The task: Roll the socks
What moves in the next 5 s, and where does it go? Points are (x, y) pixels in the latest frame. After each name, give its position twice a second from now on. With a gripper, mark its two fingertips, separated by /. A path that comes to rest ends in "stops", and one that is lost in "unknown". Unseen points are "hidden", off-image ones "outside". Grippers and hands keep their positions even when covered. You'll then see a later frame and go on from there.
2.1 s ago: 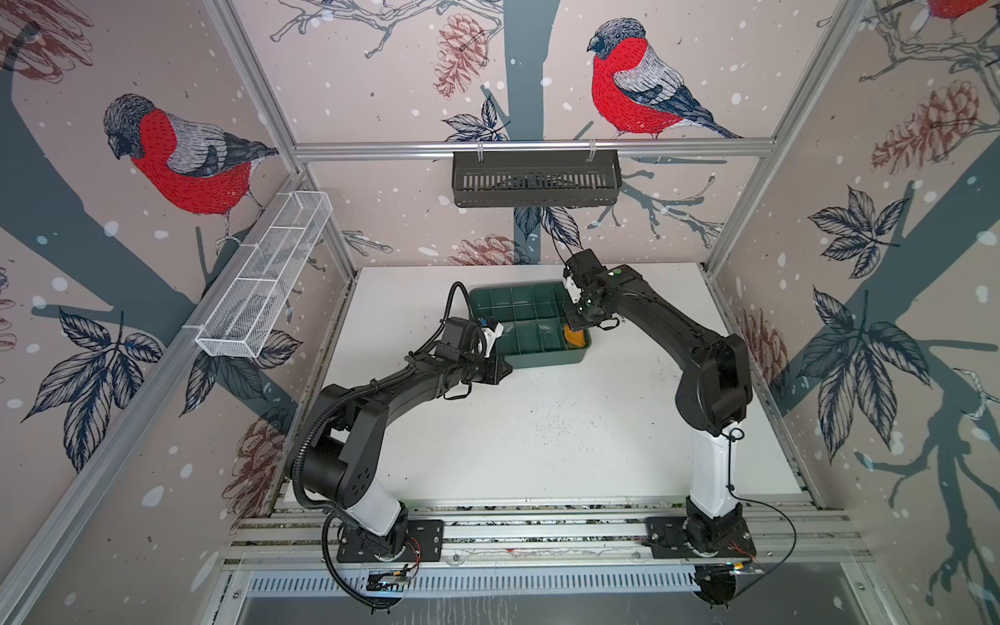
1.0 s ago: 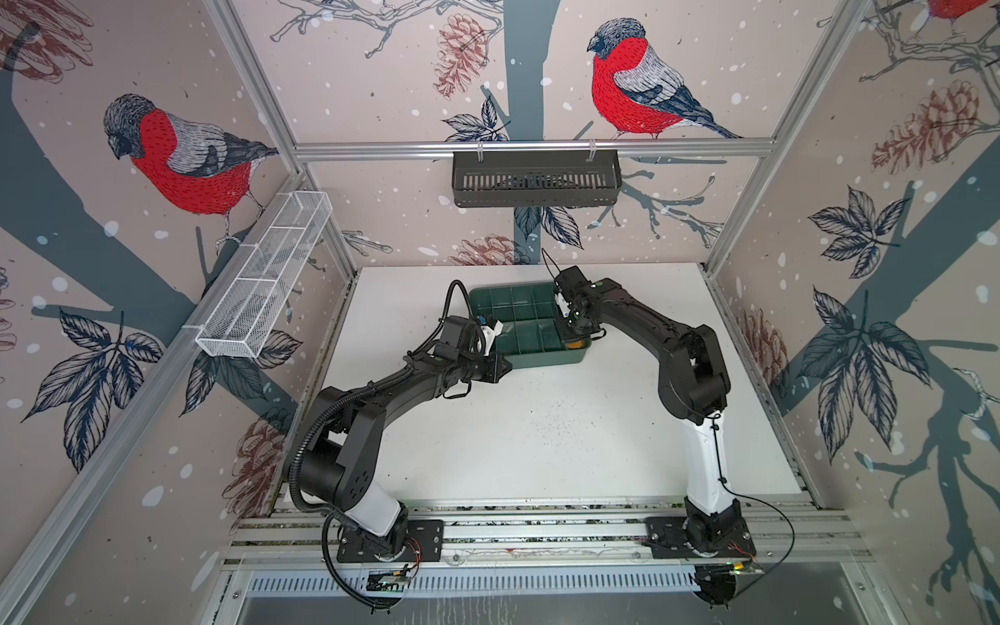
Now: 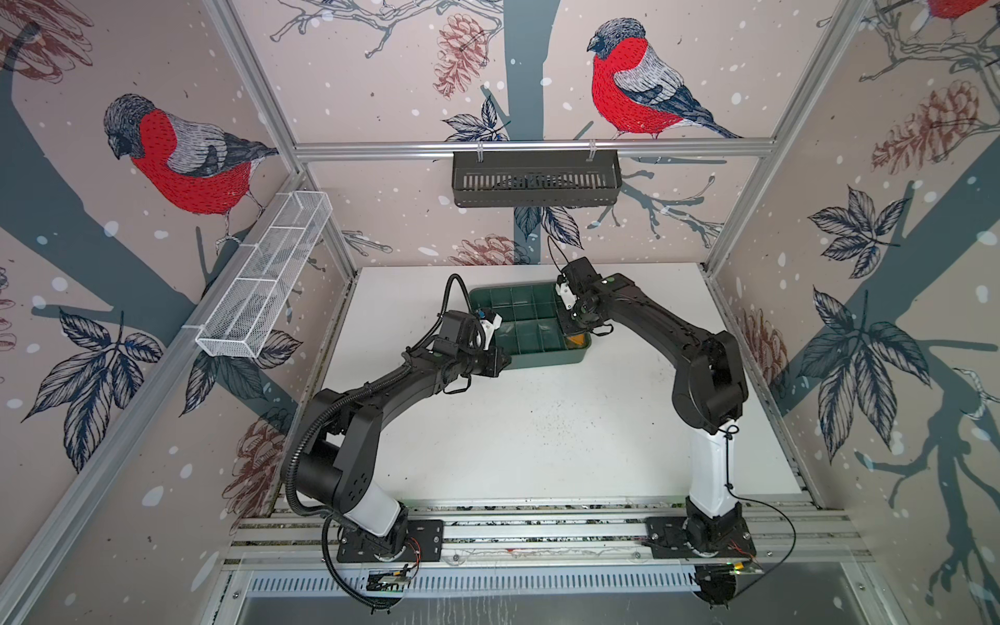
robot's left gripper: (509, 360)/(510, 360) (509, 360)/(510, 360) (508, 360)/(509, 360) (508, 360)/(509, 360) (493, 348)/(495, 348) (443, 321)/(454, 320) (383, 333)/(423, 324) (372, 369)/(410, 359) (380, 360)/(418, 354) (381, 357)/(419, 351) (383, 351)/(421, 346)
robot's right gripper: (563, 330)/(569, 328) (565, 338)/(565, 338) (566, 339)/(567, 339) (564, 327)/(567, 326) (579, 307)/(585, 306) (646, 296)/(657, 298) (669, 311)/(694, 318) (675, 318)/(700, 325) (681, 346)/(707, 355) (679, 350)/(706, 358) (668, 347)/(707, 357)

